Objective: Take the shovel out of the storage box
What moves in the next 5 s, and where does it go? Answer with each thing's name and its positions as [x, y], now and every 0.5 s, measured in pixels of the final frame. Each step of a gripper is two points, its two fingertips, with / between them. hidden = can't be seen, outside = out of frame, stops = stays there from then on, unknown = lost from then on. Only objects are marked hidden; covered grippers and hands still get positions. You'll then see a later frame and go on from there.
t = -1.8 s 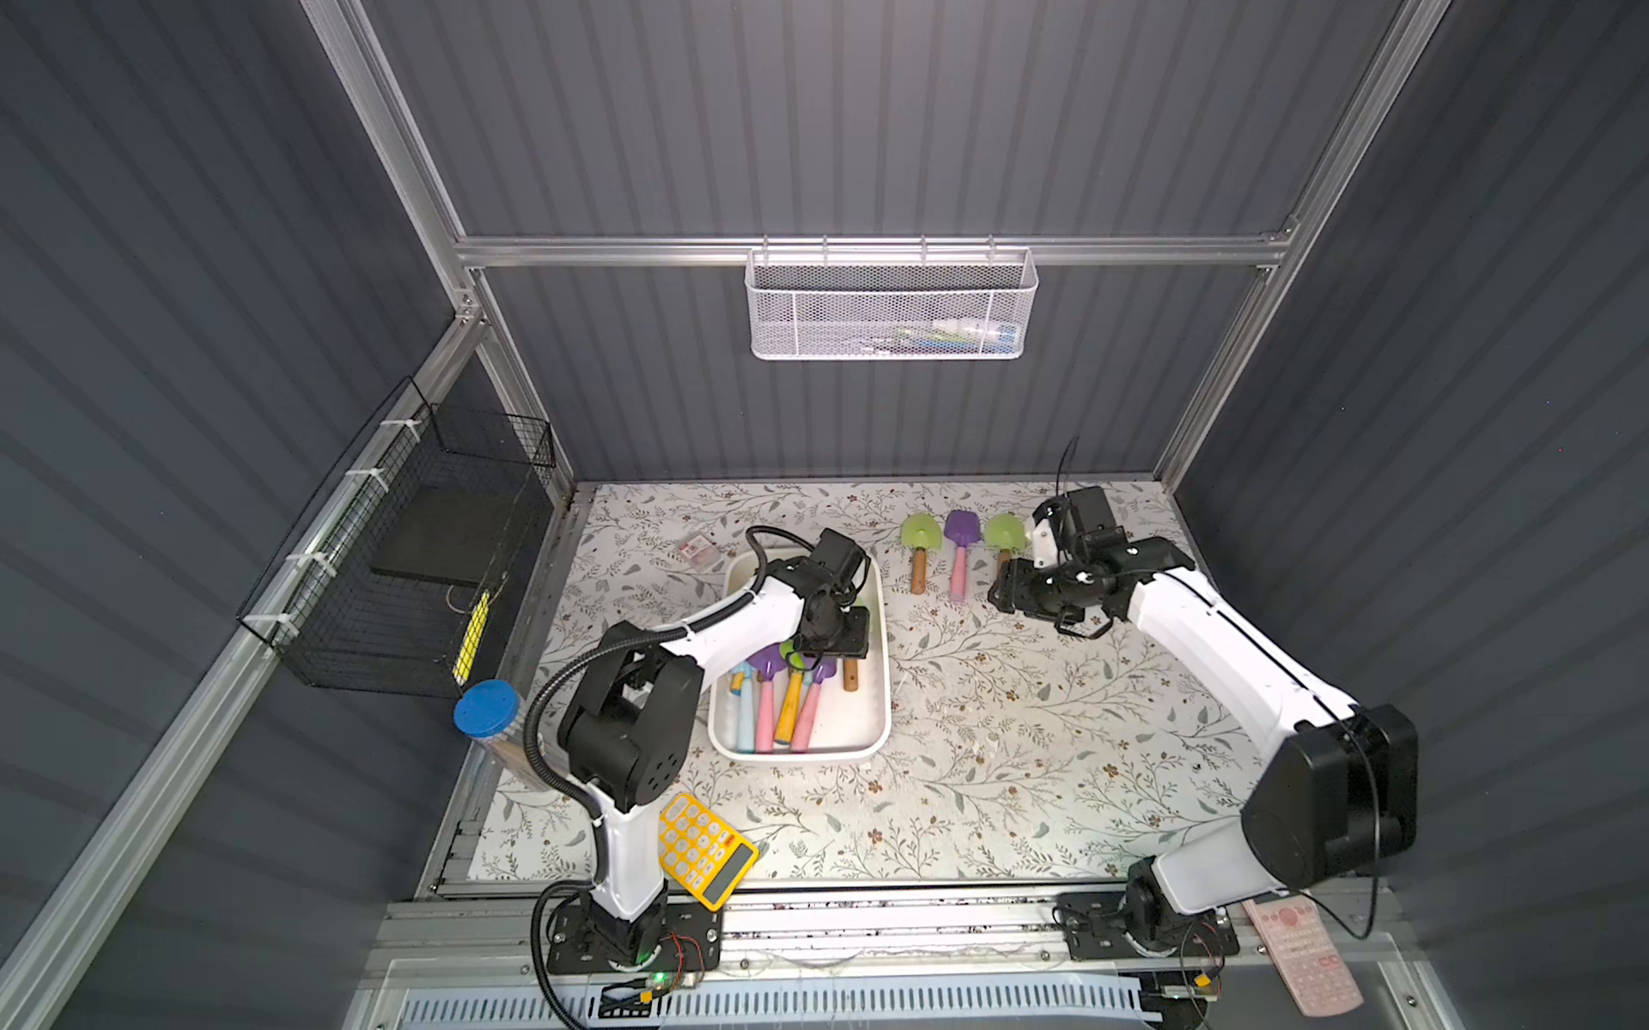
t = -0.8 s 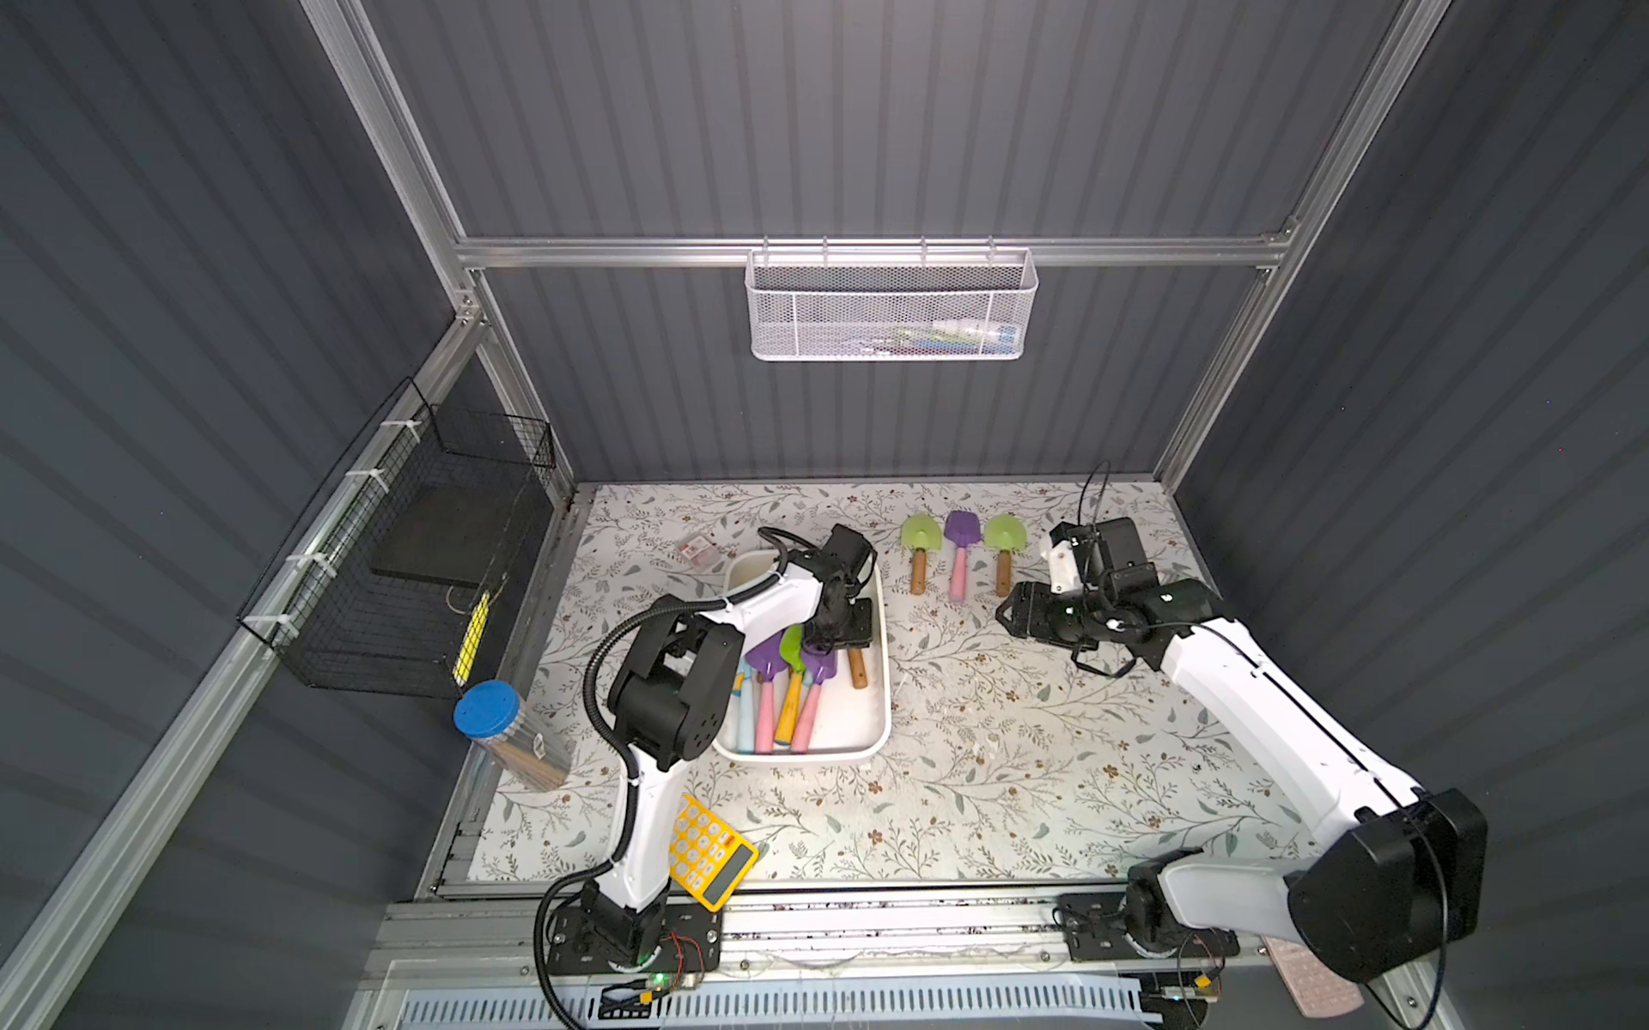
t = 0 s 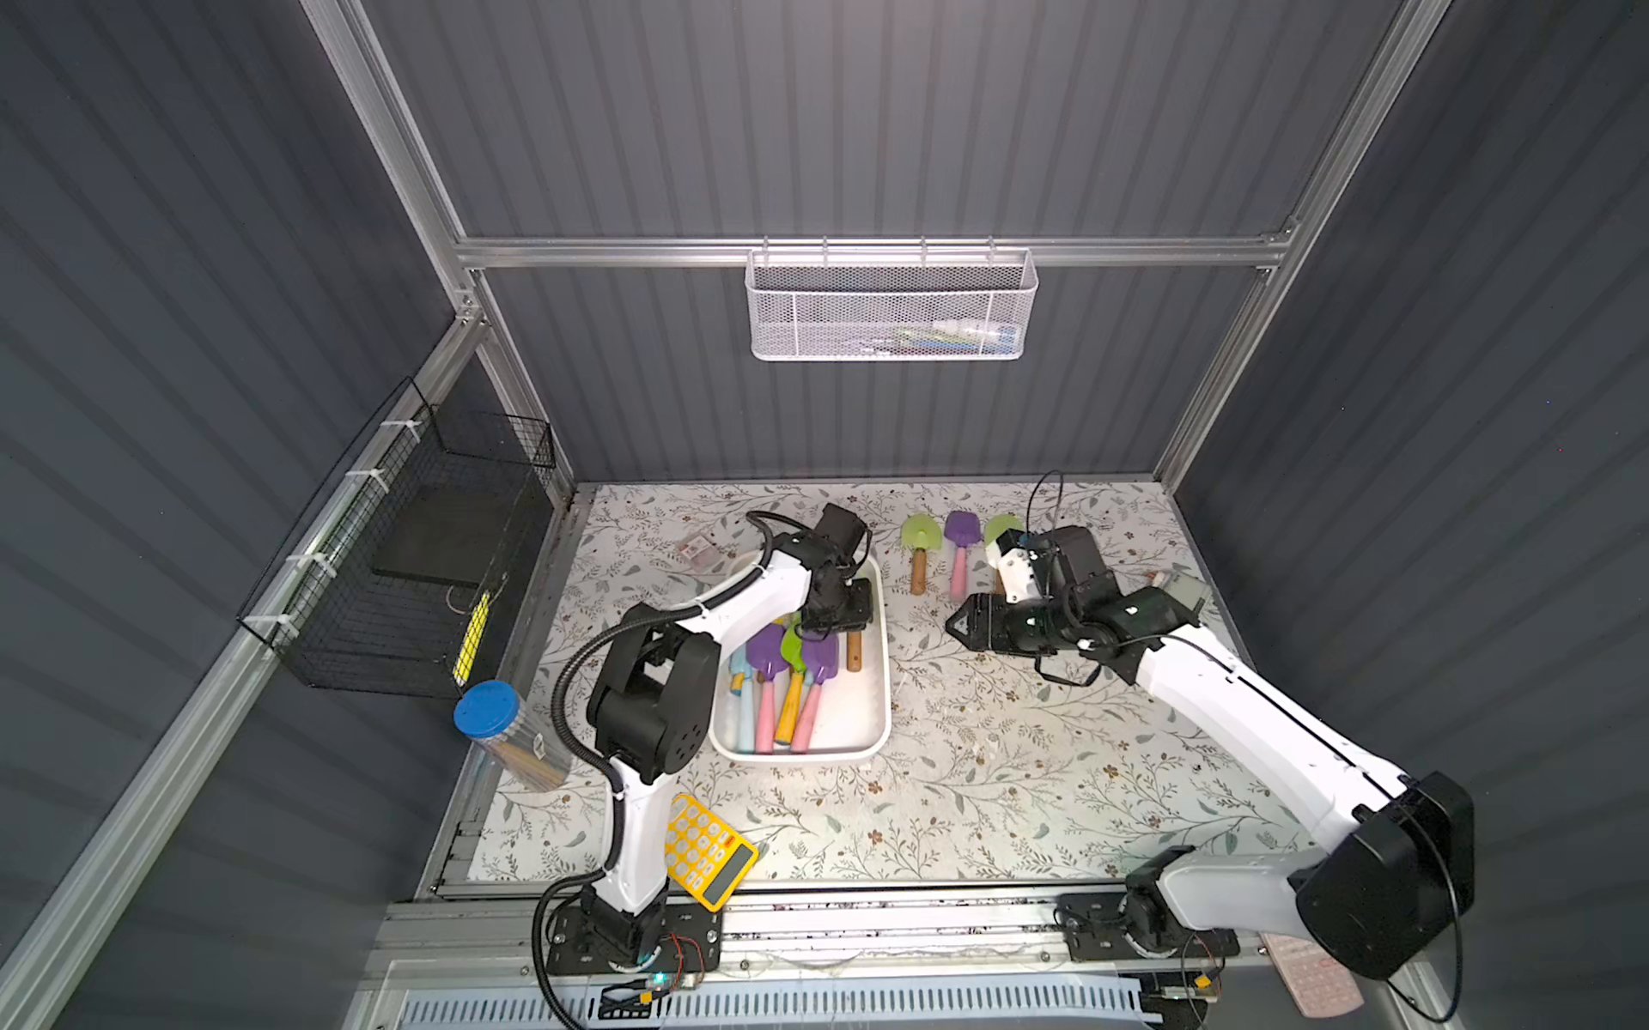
light green shovel with wooden handle: [850, 613] [856, 579] [855, 568] [850, 571] [857, 568] [960, 551] [1040, 539] [1050, 542] stops
robot's left gripper: [852, 627]/[864, 626] [855, 582]/[868, 580] [849, 588]/[862, 585] [846, 591]/[859, 588] [848, 590]/[863, 585] [801, 574]/[847, 563] [786, 609]/[829, 603] [775, 639]/[820, 635] stops
robot's right gripper: [949, 625]/[980, 628] [878, 640]/[909, 643] [839, 628]/[865, 629] [837, 620]/[849, 620] [838, 621]/[847, 621] [914, 599]/[925, 600] [1028, 575]/[1038, 580] [1038, 566]/[1047, 572] stops

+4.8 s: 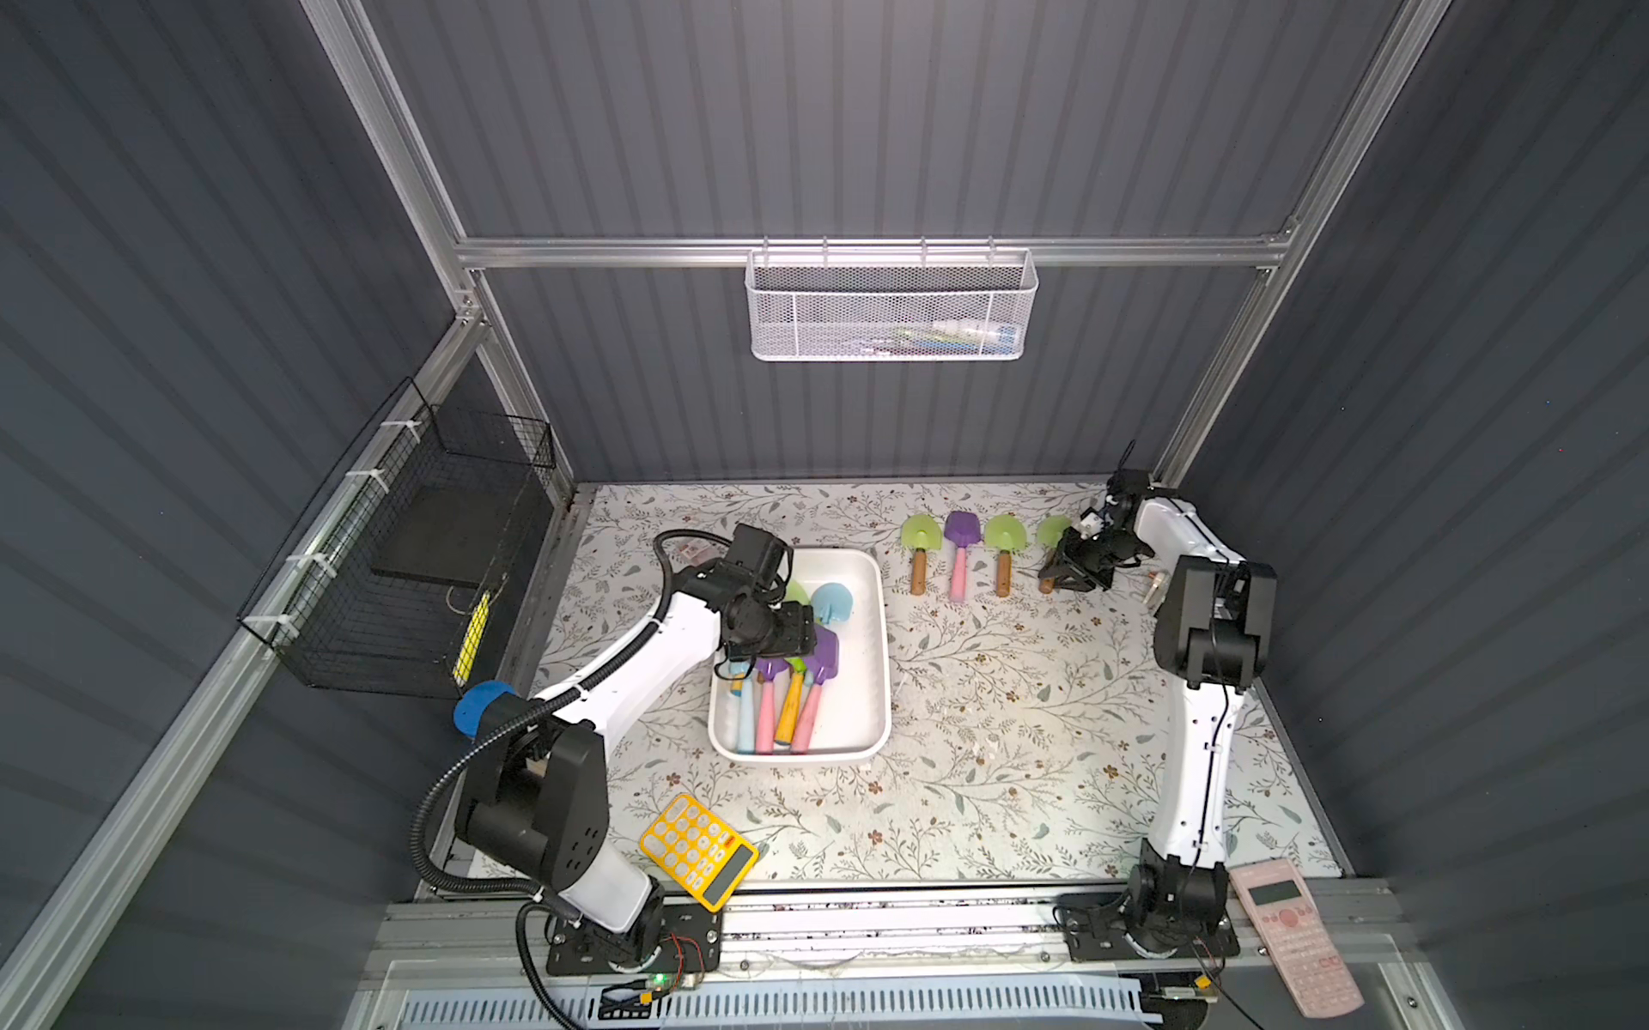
purple shovel with pink handle: [814, 685] [814, 685] [814, 685] [814, 685] [814, 685] [827, 672] [853, 617] [868, 592] [875, 588] [890, 583] [915, 601]
robot's left gripper: [769, 646]/[815, 642] [772, 649]/[812, 646] [808, 677]/[836, 680] [806, 685]/[833, 688] [811, 697]/[825, 699] [826, 675]/[837, 676] [853, 605]/[864, 605] [869, 608]/[880, 606] [882, 607]/[893, 605] [858, 598]/[901, 588] [783, 603]/[832, 596]
robot's right gripper: [1039, 573]/[1051, 582] [1045, 569]/[1070, 587] [1013, 583]/[1041, 596] [982, 618]/[1010, 626] [979, 624]/[1006, 632] [973, 634]/[1000, 641] [920, 656]/[950, 659] [863, 644]/[890, 648] [853, 642]/[868, 644] [867, 642]/[876, 644] [927, 649]/[938, 652]

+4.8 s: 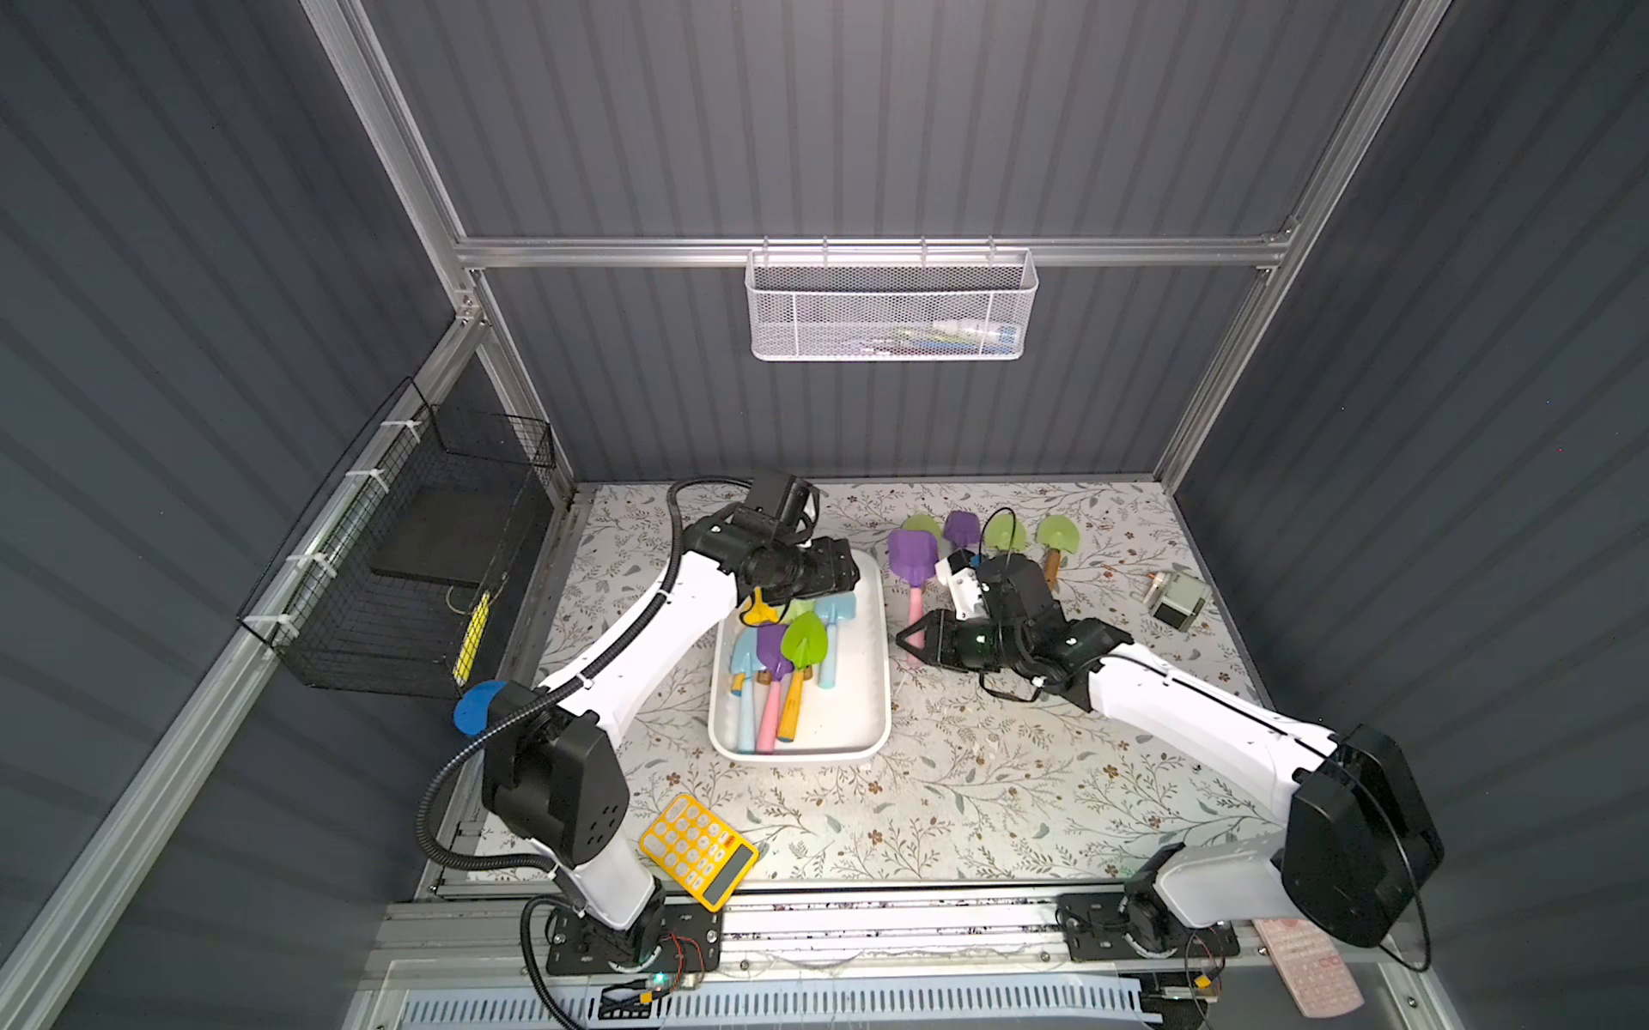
purple shovel with pink handle: [912, 579] [917, 625] [917, 644] stops
green shovel with yellow handle: [799, 672] [799, 672] [799, 672] [799, 672] [799, 672] [799, 673] [800, 675] [801, 677] [809, 645] [838, 611] [855, 603]
robot's left gripper: [811, 586]/[859, 576] [779, 622]/[828, 617] [773, 639]/[822, 635] [770, 638]/[820, 634] [793, 641]/[826, 640] [787, 675]/[818, 678] [790, 677]/[815, 679] [798, 685]/[809, 686] [803, 663]/[814, 663] [833, 616]/[844, 615] [848, 617]/[859, 615]
robot's right gripper: [898, 638]/[908, 640] [917, 678]/[928, 682] [901, 681]/[911, 685] [893, 677]/[915, 686] [921, 664]/[949, 672] [944, 679]/[972, 686] [946, 681]/[974, 687] [947, 682]/[975, 689] [949, 679]/[977, 685] [892, 663]/[921, 665] [847, 649]/[877, 650]

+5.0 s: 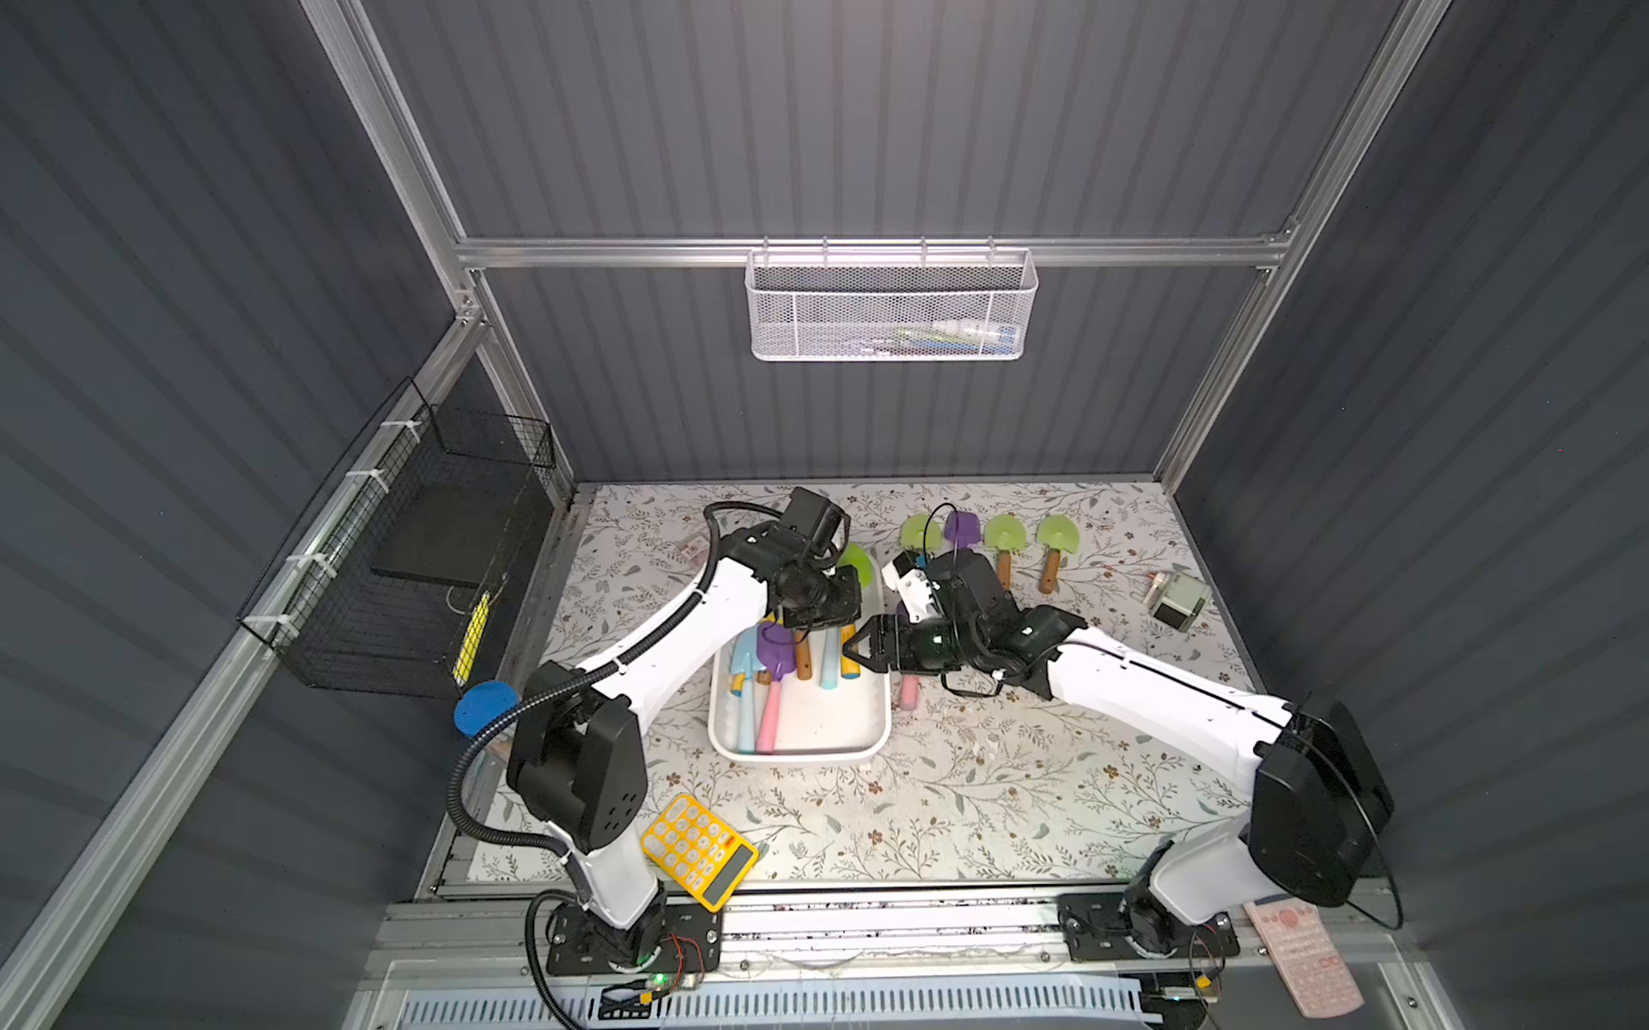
green shovel with yellow handle: [856, 603] [857, 598] [868, 600] [956, 615] [971, 647] stops
robot's left gripper: [848, 617]/[859, 615] [854, 612]/[865, 609] [838, 612]/[884, 602] [796, 591]/[845, 585] [790, 621]/[839, 617] [785, 635]/[833, 632] [778, 643]/[826, 640] [777, 640]/[825, 637] [798, 641]/[825, 640] [819, 636]/[843, 635] [833, 632]/[844, 632]
robot's right gripper: [845, 649]/[874, 650] [837, 649]/[858, 650] [848, 652]/[858, 653] [948, 659]/[957, 663] [954, 688]/[961, 694] [945, 688]/[951, 694] [946, 675]/[958, 688] [957, 669]/[978, 686] [996, 646]/[1022, 659] [1009, 659]/[1037, 671] [1006, 668]/[1034, 679]

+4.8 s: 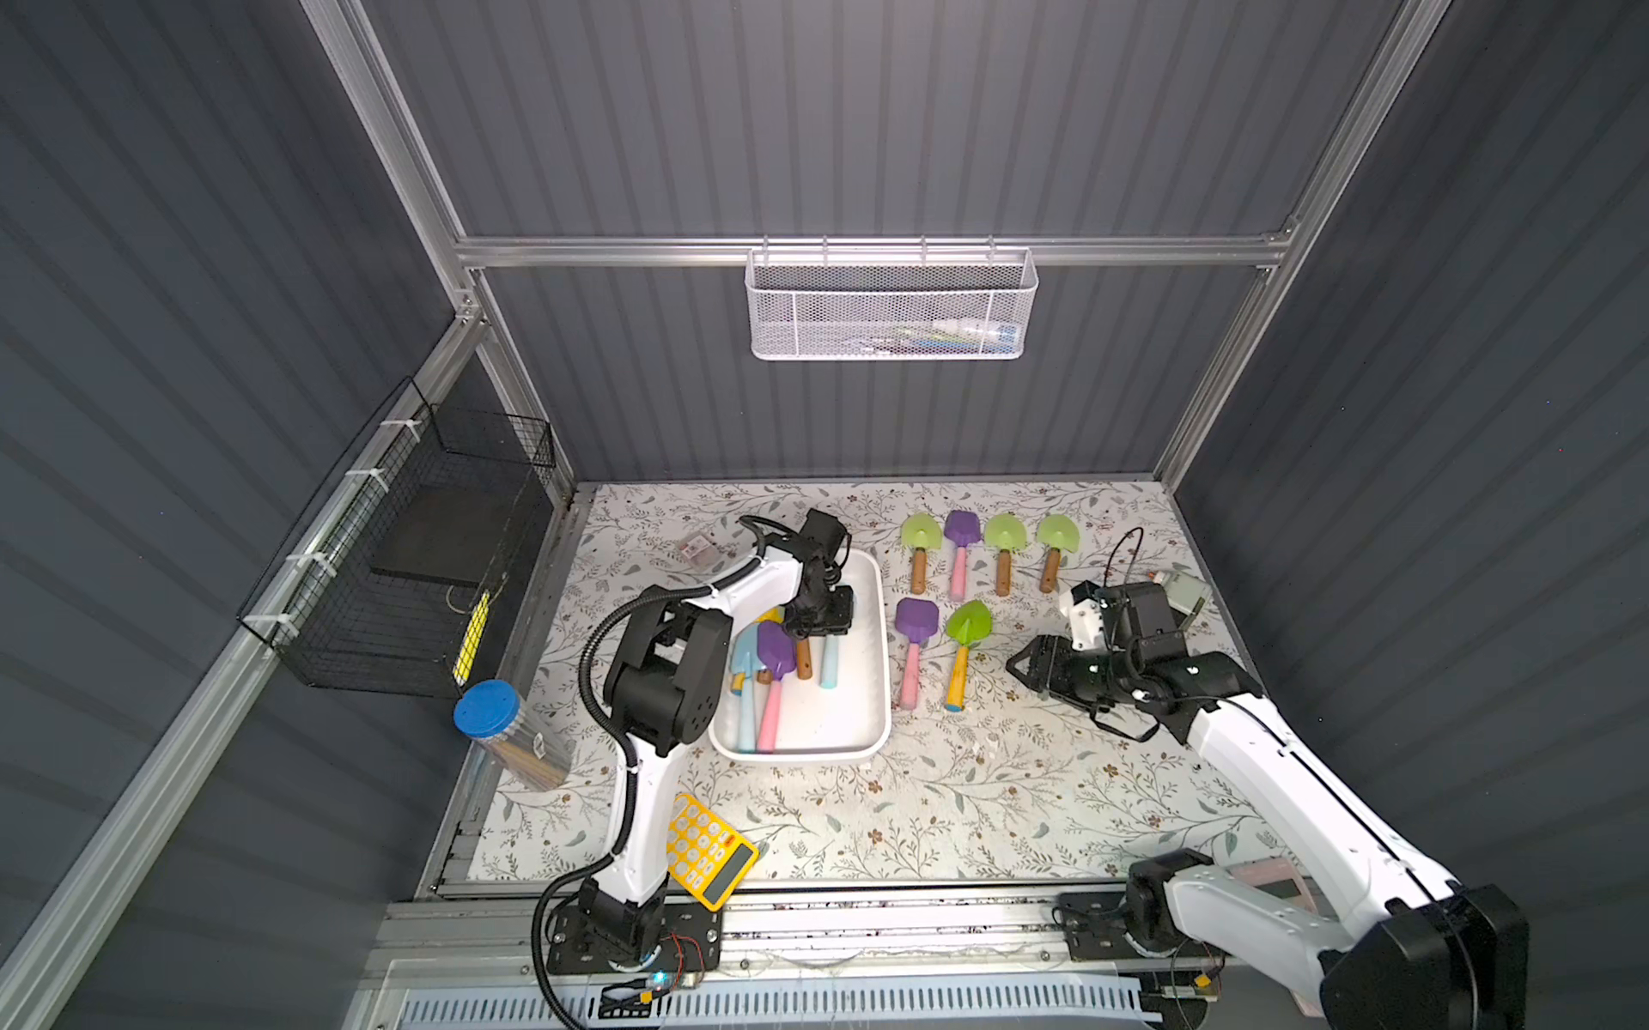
light blue shovel: [832, 628] [832, 620] [837, 606] [850, 582] [853, 586] [856, 582] [899, 592] [996, 624] [1021, 649] [1015, 662] [1007, 641]
robot's left gripper: [828, 633]/[846, 632] [834, 632]/[843, 632] [838, 589]/[847, 588] [845, 584]/[854, 581] [847, 587]/[857, 585] [849, 585]/[859, 583] [825, 576]/[869, 568] [803, 588]/[848, 583] [793, 610]/[835, 607] [785, 630]/[826, 628] [778, 633]/[819, 629]
robot's right gripper: [1008, 664]/[1036, 675] [993, 669]/[1020, 679] [915, 669]/[942, 676] [849, 619]/[874, 624] [834, 625]/[855, 631] [833, 630]/[842, 633] [871, 631]/[880, 633] [985, 662]/[994, 667] [1001, 690]/[1007, 697] [997, 692]/[1003, 700] [989, 672]/[995, 679]

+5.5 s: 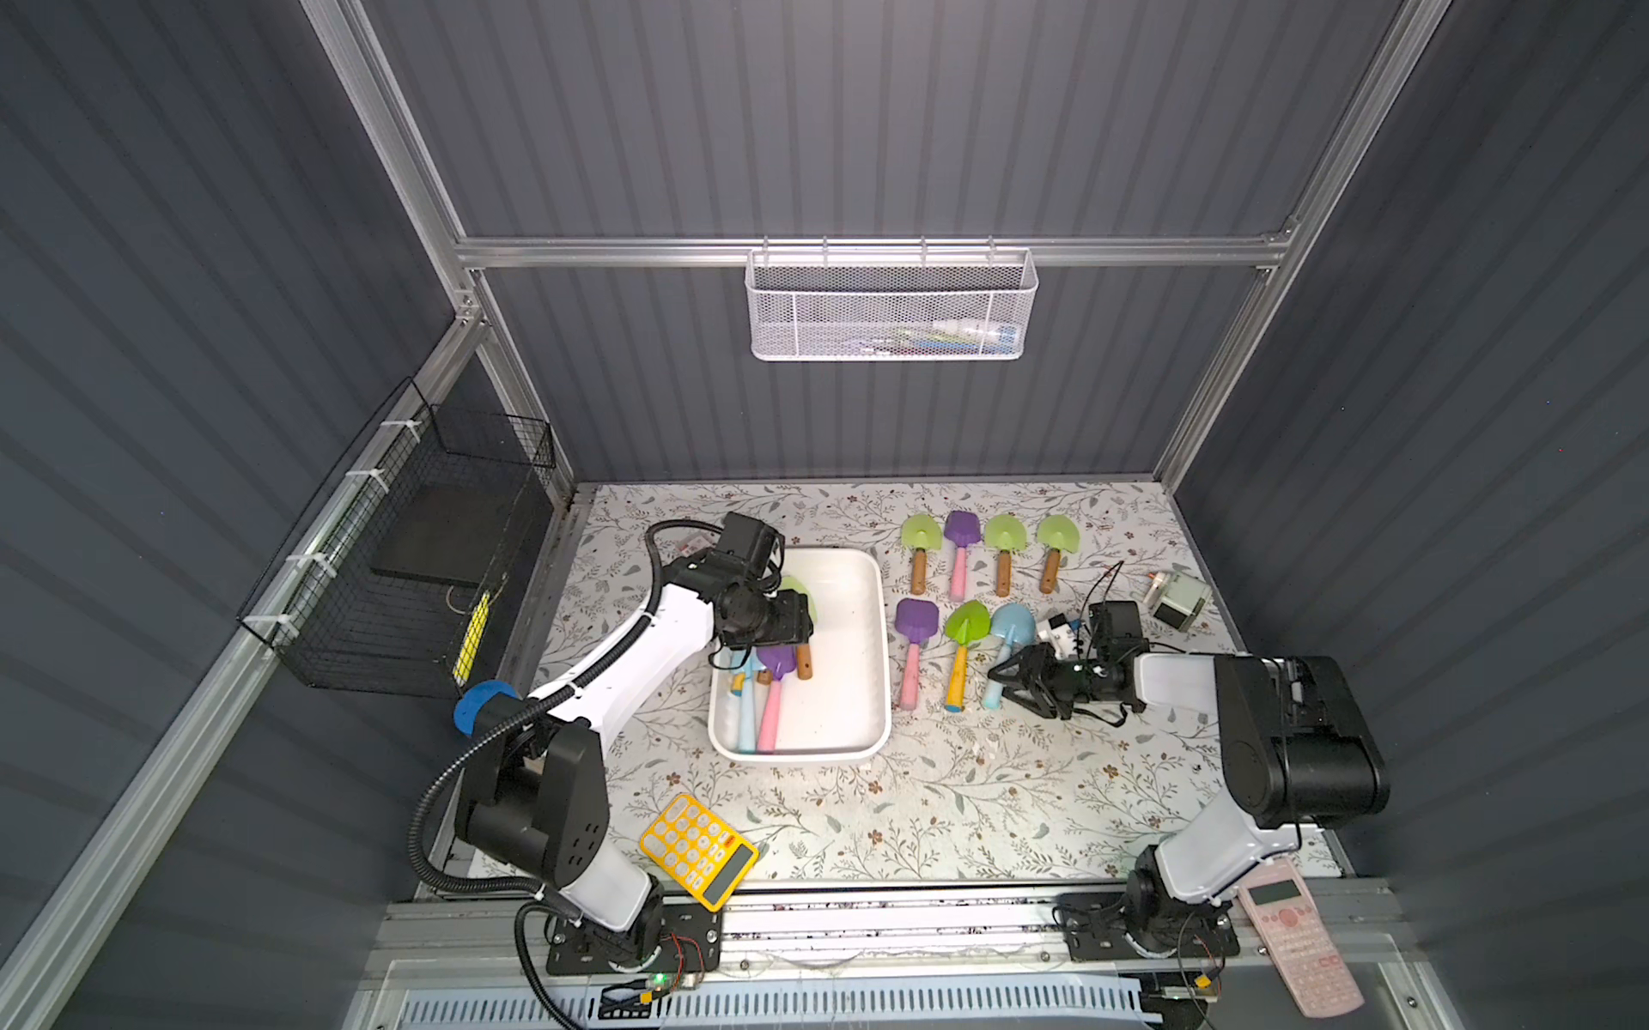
purple shovel with pink handle: [773, 680] [773, 680] [773, 680] [773, 680] [773, 680] [785, 651] [826, 592] [912, 592] [938, 577] stops
robot's left gripper: [770, 634]/[811, 630] [772, 642]/[803, 639] [769, 656]/[797, 656] [760, 679]/[787, 685] [765, 691]/[785, 695] [771, 690]/[781, 692] [819, 586]/[831, 585] [904, 597]/[915, 597] [932, 595]/[943, 594] stops
robot's right gripper: [990, 672]/[1003, 688] [1021, 661]/[1043, 679] [1018, 662]/[1042, 674] [1018, 665]/[1042, 676] [1019, 668]/[1043, 679] [1020, 669]/[1043, 679] [1000, 666]/[1024, 674] [951, 659]/[979, 664] [924, 656]/[953, 659] [914, 635]/[938, 637] [917, 634]/[937, 635]

